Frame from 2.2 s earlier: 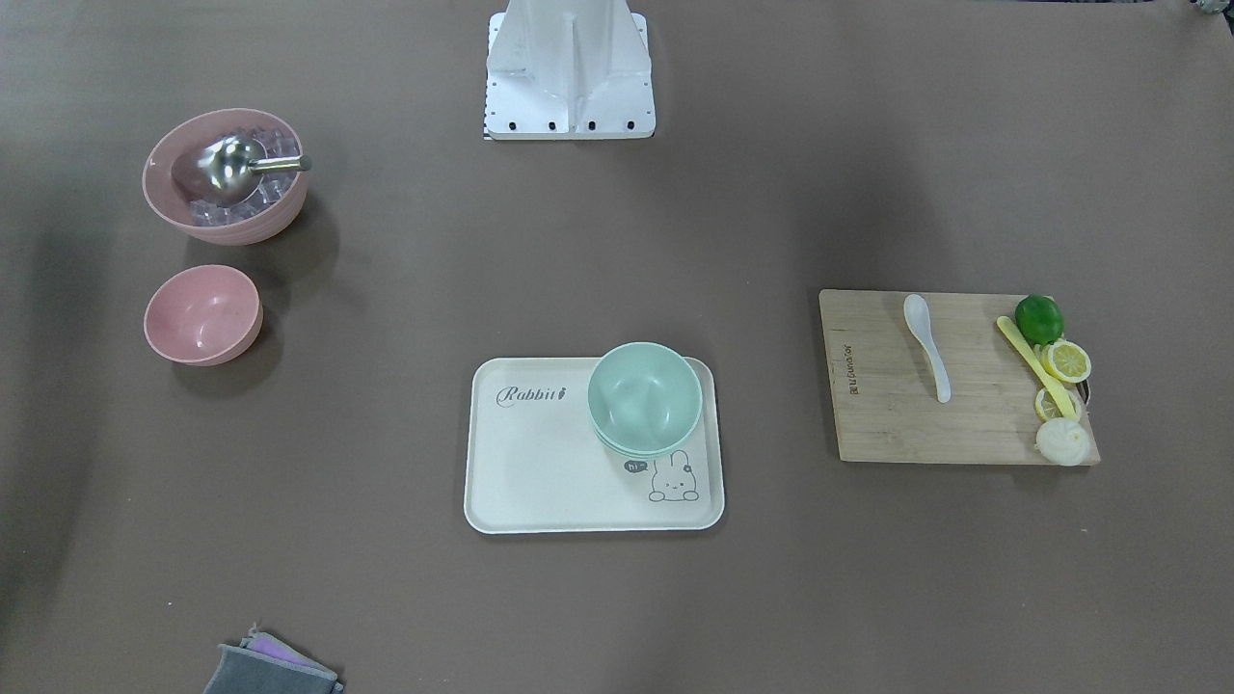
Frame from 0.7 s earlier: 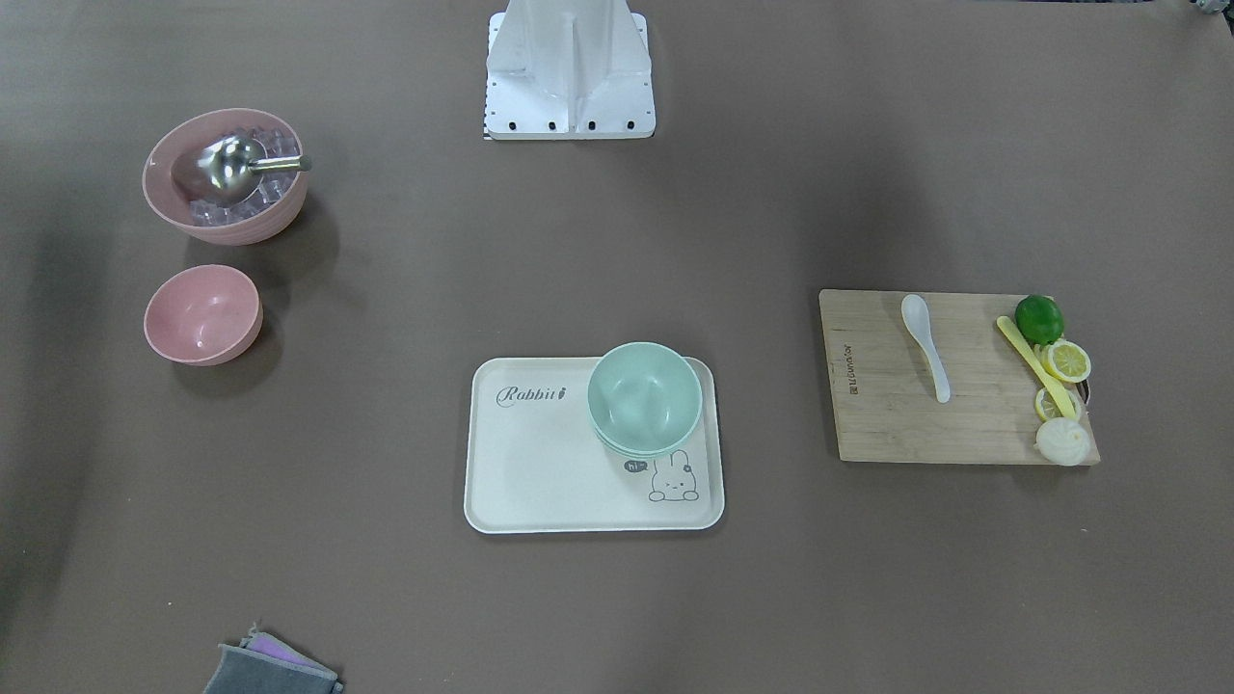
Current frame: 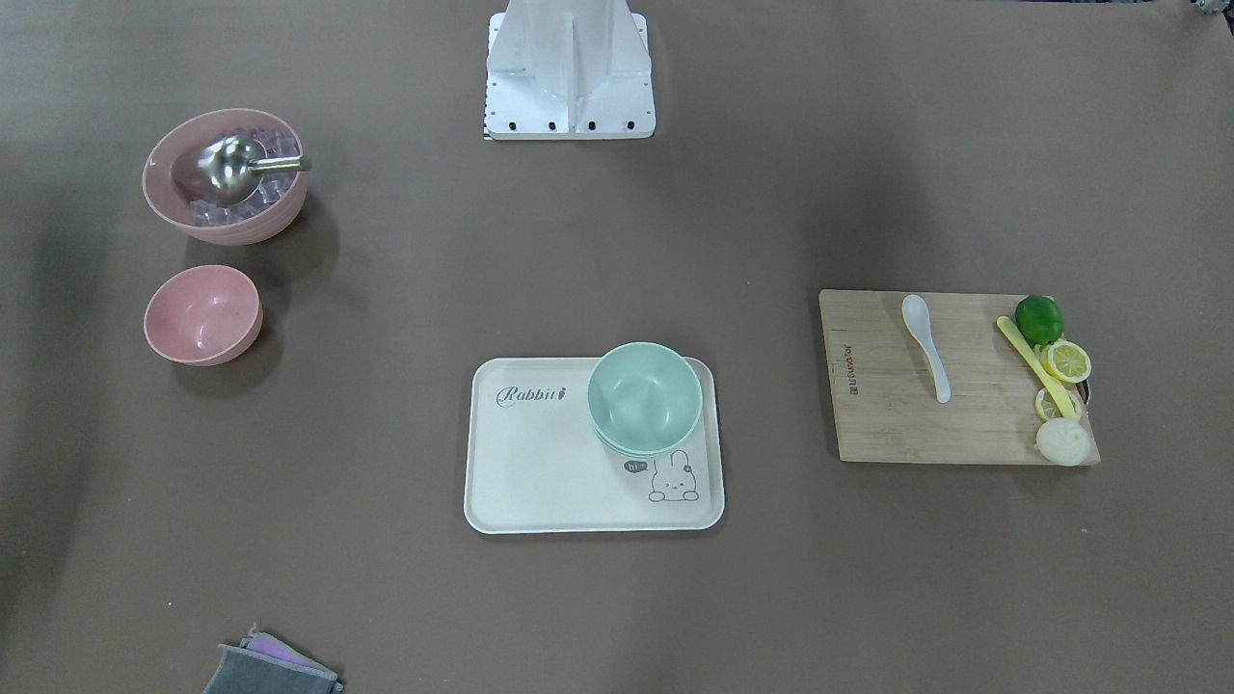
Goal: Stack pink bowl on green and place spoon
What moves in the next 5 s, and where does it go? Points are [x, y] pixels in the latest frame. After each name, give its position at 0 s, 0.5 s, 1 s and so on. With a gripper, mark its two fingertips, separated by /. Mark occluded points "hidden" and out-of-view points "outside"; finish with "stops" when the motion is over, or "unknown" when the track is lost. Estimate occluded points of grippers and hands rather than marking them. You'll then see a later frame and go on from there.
robot's right gripper: outside outside outside outside outside outside [48, 367]/outside [167, 343]/[98, 367] [182, 313]/[120, 334] [191, 315]/[140, 331] [172, 325]/[163, 327]

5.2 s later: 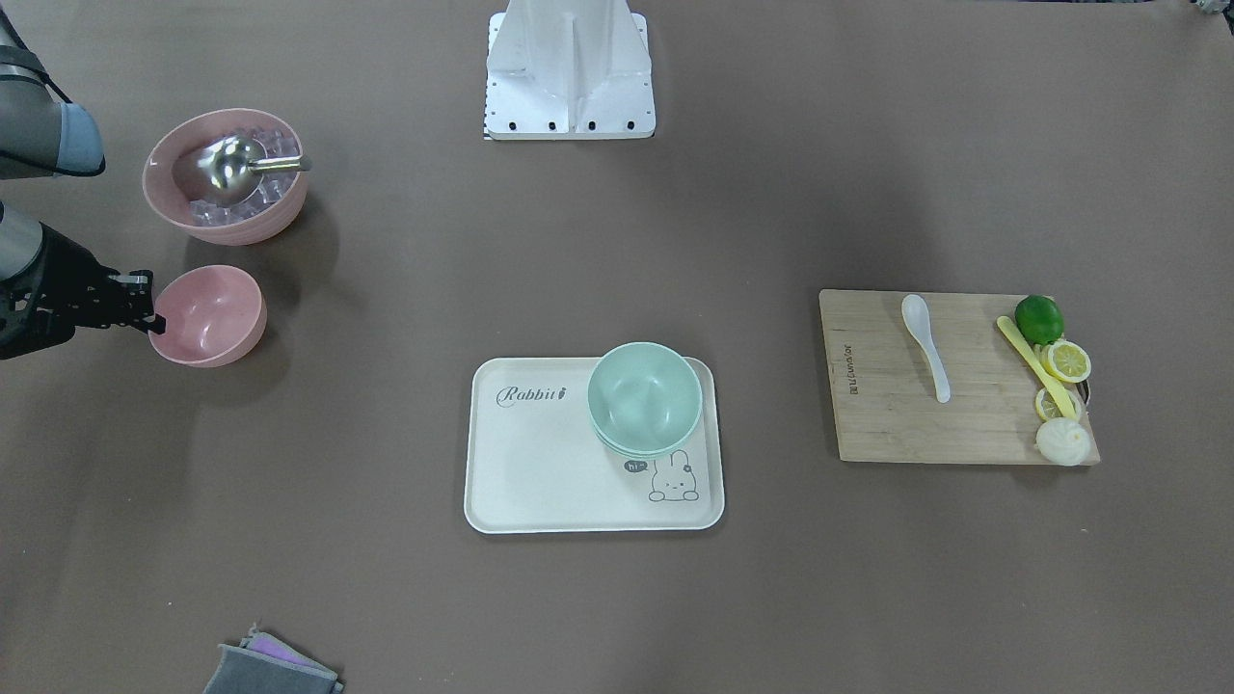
small pink bowl: [208, 316] [245, 360] [293, 383] [342, 402] [377, 409] [401, 405] [406, 404] [416, 402] [439, 401] [498, 396] [575, 389]
robot's left gripper: outside outside/[1220, 321] [1146, 341]/[1075, 340] [1025, 345]/[958, 354] [979, 362]/[918, 371] [953, 365]/[902, 372] [940, 368]/[909, 372] [932, 364]/[921, 365] [923, 350]/[913, 351] stops
robot's right gripper: [168, 330]/[166, 331] [200, 363]/[197, 363] [254, 399]/[251, 399] [292, 407]/[289, 407] [347, 406]/[344, 406] [361, 401]/[359, 401] [363, 401]/[360, 400] [364, 399]/[361, 399] [376, 396]/[374, 396] [456, 414]/[453, 414] [559, 410]/[556, 410]

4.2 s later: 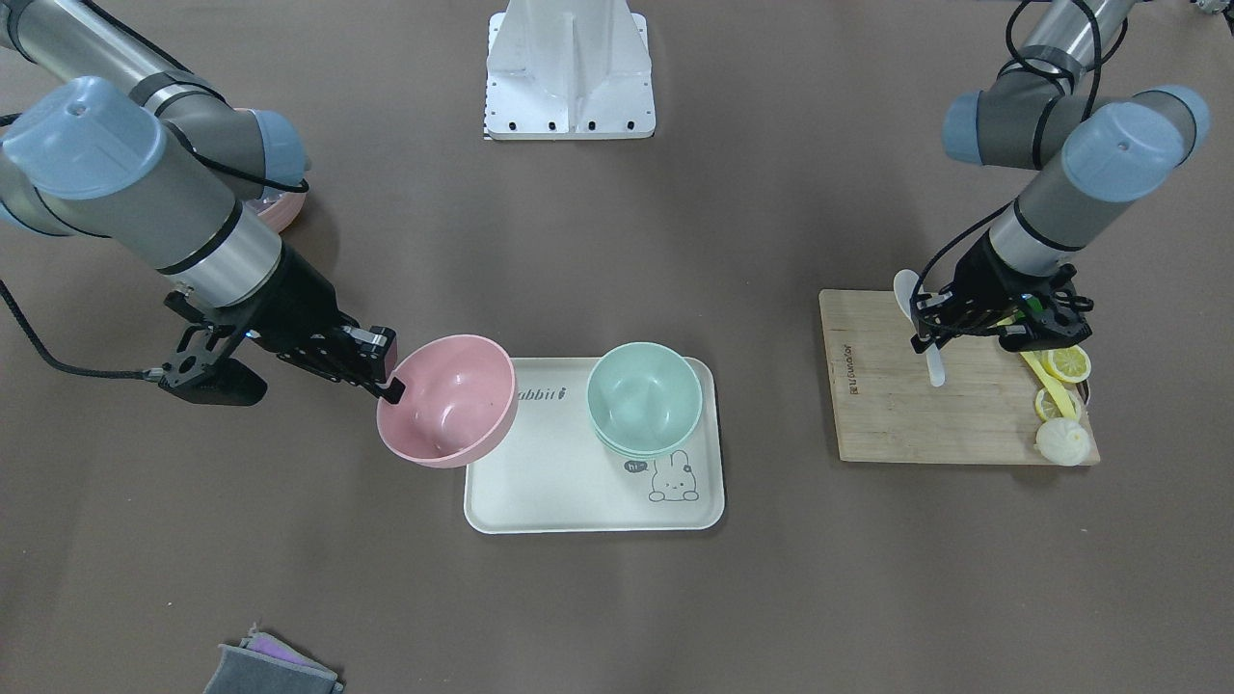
small pink bowl: [447, 401] [524, 394] [601, 386] [646, 382] [647, 383] [649, 382] [652, 380] [648, 388] stops
white spoon: [918, 320] [918, 322] [918, 324] [918, 326] [918, 327] [919, 328] [920, 330] [920, 331] [881, 345] [808, 371] [745, 393]
robot's left gripper: [924, 350]/[913, 350] [923, 352]/[912, 352] [923, 354]/[912, 355] [923, 355]/[913, 356] [924, 356]/[913, 356] [925, 357]/[914, 358] [925, 358]/[914, 358] [926, 359]/[915, 360] [922, 362]/[911, 363] [843, 381]/[832, 382] [743, 440]/[730, 440]
robot's right gripper: [398, 399]/[395, 399] [491, 419]/[488, 419] [579, 398]/[576, 397] [600, 377]/[597, 376] [601, 379]/[598, 379] [606, 377]/[603, 377] [606, 377]/[604, 377] [607, 377]/[598, 376] [621, 381]/[571, 375] [579, 381]/[513, 377] [495, 379]/[430, 381]

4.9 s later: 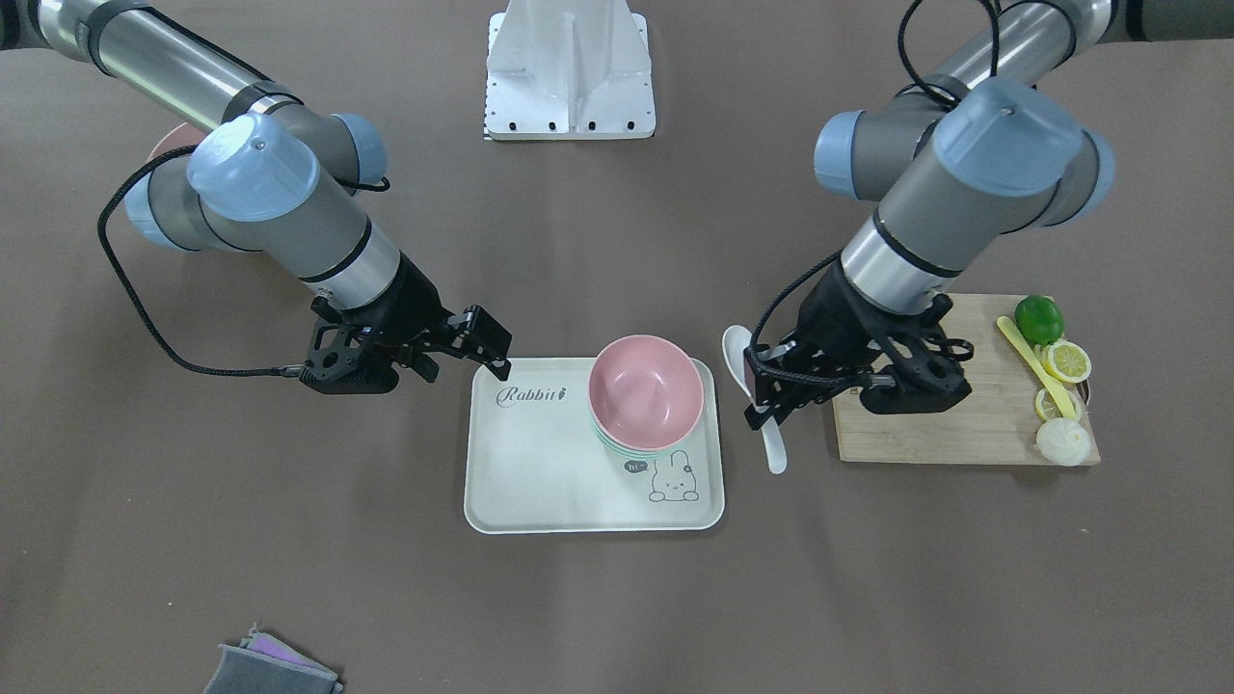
white spoon: [752, 391] [720, 401] [688, 410] [659, 419] stops
robot's left gripper: [762, 425]/[750, 426] [707, 453]/[694, 453] [678, 435]/[665, 434] [693, 423]/[641, 419] [783, 417]/[709, 409] [1091, 453]/[994, 437] outside/[1152, 396] outside/[1155, 375] outside/[1160, 369] outside/[1228, 339] outside
robot's right gripper: [507, 378]/[441, 380] [478, 384]/[411, 387] [472, 387]/[405, 388] [452, 393]/[385, 394] [322, 416]/[256, 418] [86, 451]/[6, 454] outside outside outside outside outside

